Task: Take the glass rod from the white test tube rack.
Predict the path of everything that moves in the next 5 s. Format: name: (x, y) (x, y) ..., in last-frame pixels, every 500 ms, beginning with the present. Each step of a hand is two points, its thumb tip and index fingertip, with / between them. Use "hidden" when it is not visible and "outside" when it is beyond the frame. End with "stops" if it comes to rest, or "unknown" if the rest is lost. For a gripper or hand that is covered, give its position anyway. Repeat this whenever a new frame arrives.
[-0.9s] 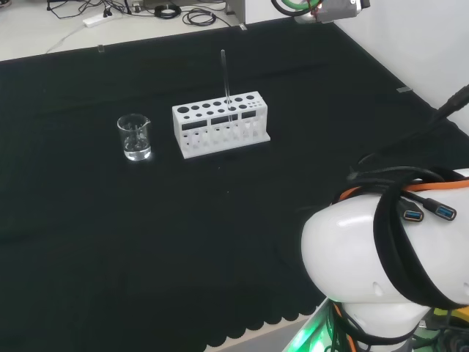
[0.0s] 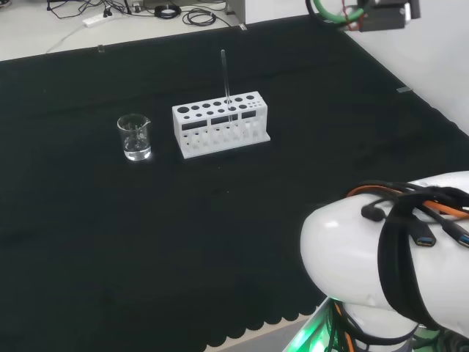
robot hand: outside outside outside outside outside outside (208, 9)/(203, 4) (206, 21)/(201, 15) (206, 33)/(200, 26) (211, 40)/(206, 34) (213, 46)/(208, 40)

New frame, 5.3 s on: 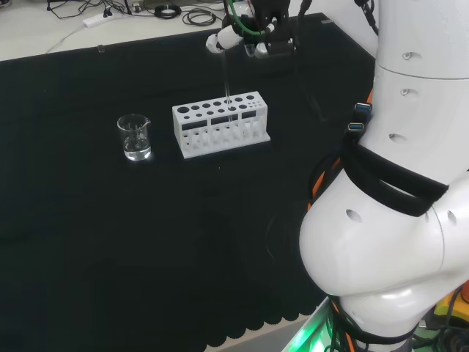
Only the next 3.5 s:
clear glass rod: (228, 94) (228, 94) (228, 94) (228, 94) (228, 93) (228, 87) (226, 67) (216, 59)
robot hand: (215, 49)/(210, 43) (214, 56)/(209, 50) (222, 64)/(216, 58) (221, 65)/(216, 60) (226, 63)/(220, 60) (225, 56)/(219, 52) (224, 39)/(218, 35) (224, 29)/(219, 26)

